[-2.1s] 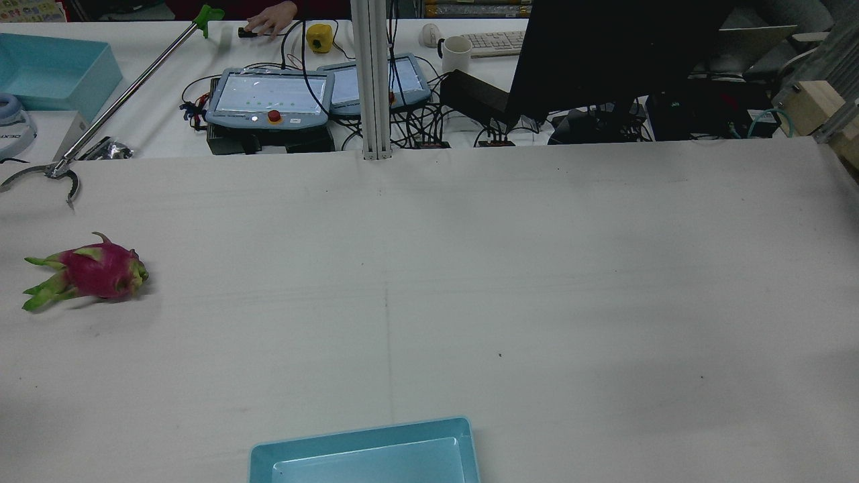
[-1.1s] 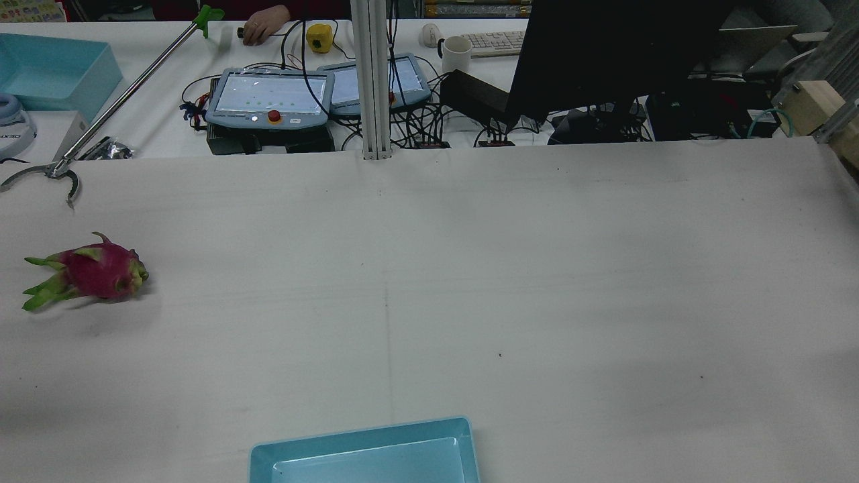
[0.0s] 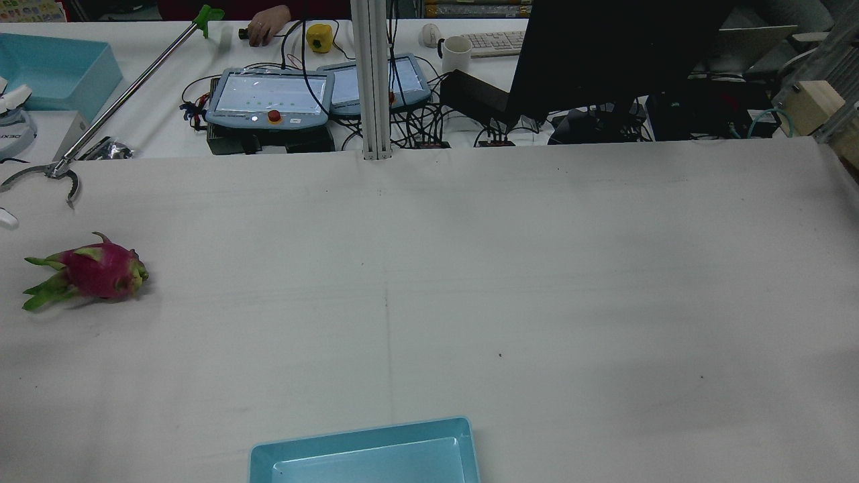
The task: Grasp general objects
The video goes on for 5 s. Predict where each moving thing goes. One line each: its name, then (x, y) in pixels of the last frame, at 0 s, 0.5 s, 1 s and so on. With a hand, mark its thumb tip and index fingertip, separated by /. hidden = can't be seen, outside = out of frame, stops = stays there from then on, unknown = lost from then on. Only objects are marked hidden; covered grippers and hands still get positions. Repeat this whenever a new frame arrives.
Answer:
white five-fingered robot hand: (16, 223)/(30, 89) (76, 273)/(105, 150) (144, 259)/(164, 139) (207, 247)/(210, 128) (208, 264)/(210, 147) (175, 279)/(183, 162) (142, 295)/(156, 178) (132, 302)/(149, 191) (131, 307)/(145, 204) (127, 313)/(137, 219) (127, 312)/(136, 221)

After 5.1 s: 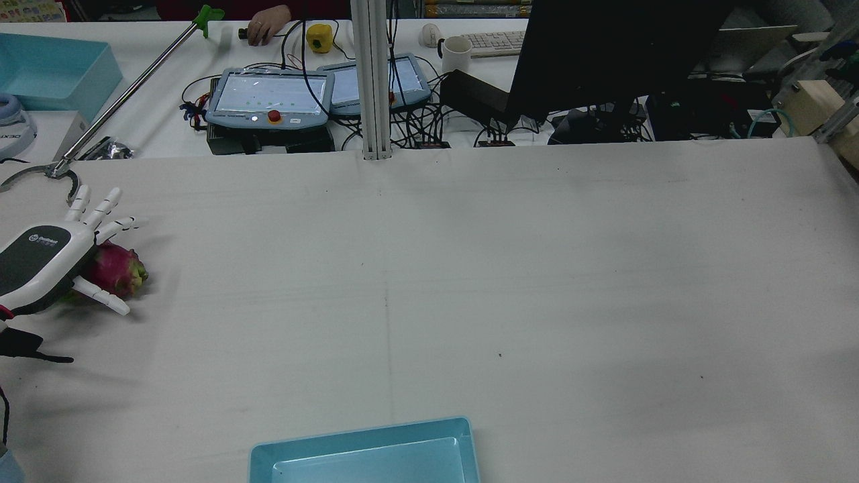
pink dragon fruit: (97, 272) (95, 270) (94, 270) (93, 271) (86, 274) (67, 290) (65, 306) stops
white five-fingered robot hand: (127, 311)/(136, 221) (129, 290)/(134, 224) (128, 288)/(134, 230) (127, 290)/(129, 243) (118, 280)/(121, 249) (102, 278)/(108, 259) (90, 266)/(103, 241) (83, 287)/(103, 215) (74, 336)/(102, 219) (65, 347)/(101, 233) (68, 349)/(104, 237)

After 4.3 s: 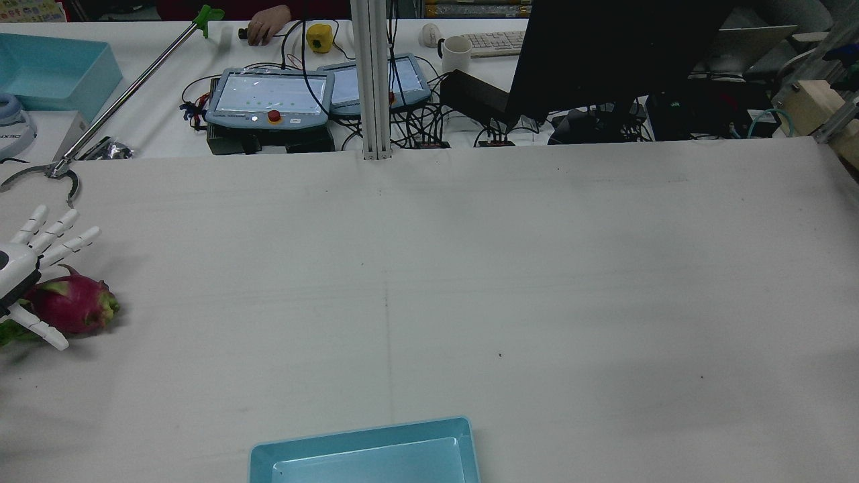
white five-fingered robot hand: (64, 346)/(99, 231) (67, 348)/(102, 235) (69, 350)/(106, 239) (71, 352)/(109, 243) (82, 347)/(118, 241) (85, 343)/(117, 243) (88, 334)/(110, 253) (90, 325)/(101, 263) (92, 315)/(93, 273) (89, 310)/(88, 273) (82, 298)/(84, 261)

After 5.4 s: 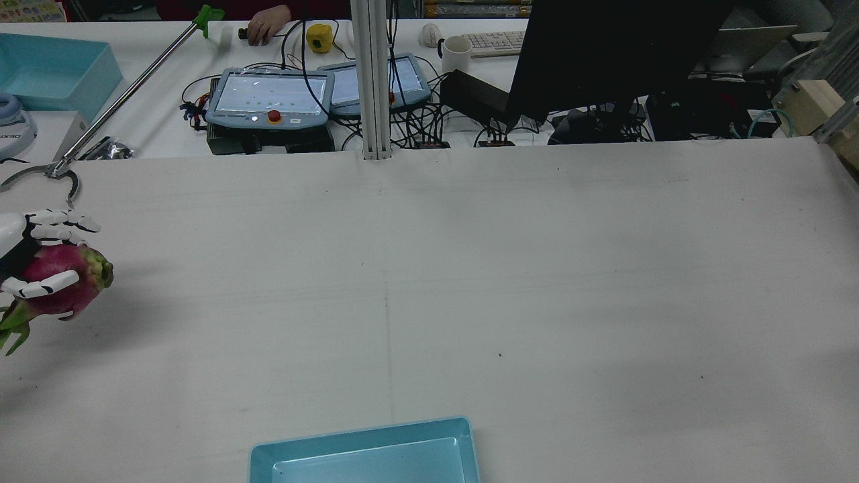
pink dragon fruit: (59, 282) (22, 235) (31, 262) (41, 289) (73, 335) (122, 394) (166, 444) (197, 472) (236, 482) hidden hidden
metal reacher tool with green handle: (123, 99) (123, 99) (123, 99) (123, 99) (123, 99) (123, 99) (123, 99) (121, 100) (103, 100) (96, 92) (119, 107)
white five-fingered robot hand: (77, 276)/(85, 241) (11, 220)/(43, 189) (8, 242)/(67, 225) (5, 264)/(90, 261) (41, 308)/(135, 313) (102, 369)/(192, 373) (151, 426)/(235, 425) (180, 466)/(261, 464) (219, 482)/(290, 482) (300, 482)/(367, 481) (347, 482)/(422, 476)
human hand on the left: outside outside outside outside outside outside outside outside (177, 11)/(159, 22) (161, 12)/(152, 30) (169, 22)/(154, 40)

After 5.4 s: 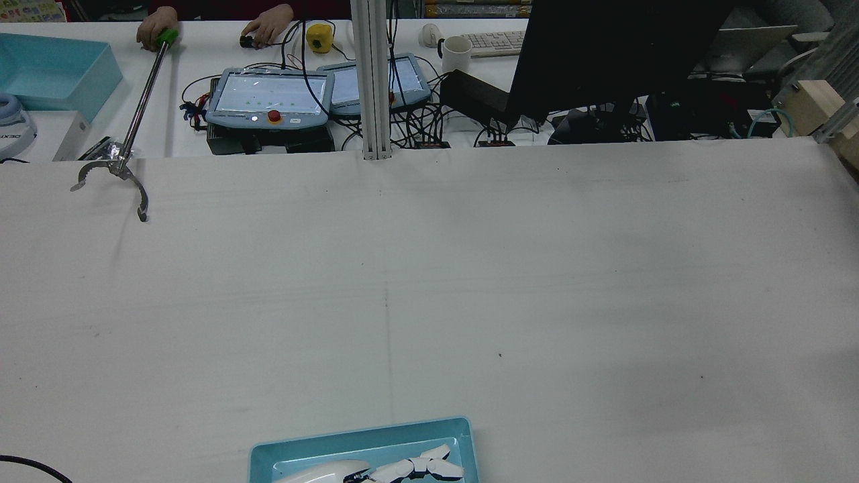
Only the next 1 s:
white five-fingered robot hand: (383, 482)/(463, 472) (382, 482)/(466, 469) (374, 482)/(444, 433)

